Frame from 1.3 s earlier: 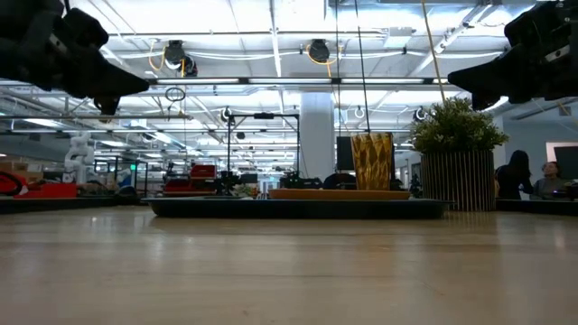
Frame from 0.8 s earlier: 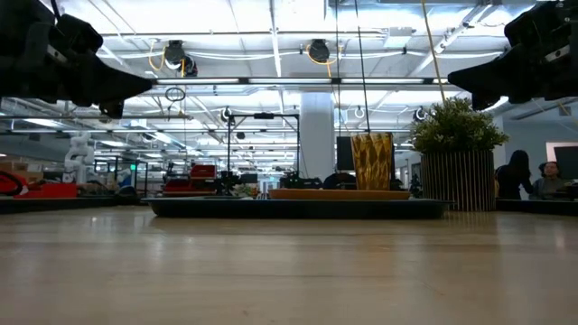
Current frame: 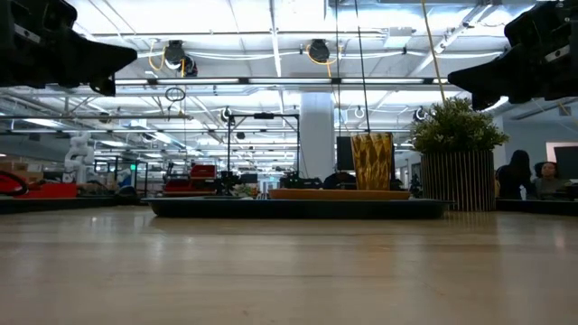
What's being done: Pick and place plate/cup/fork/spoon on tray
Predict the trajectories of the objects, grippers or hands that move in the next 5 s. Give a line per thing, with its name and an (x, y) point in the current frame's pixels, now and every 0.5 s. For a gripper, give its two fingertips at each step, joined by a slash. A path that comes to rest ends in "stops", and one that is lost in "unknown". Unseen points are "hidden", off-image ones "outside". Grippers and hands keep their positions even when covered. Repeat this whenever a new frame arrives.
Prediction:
robot's left gripper: (138, 58)/(138, 58) (129, 66)/(129, 66) (130, 79)/(128, 78) stops

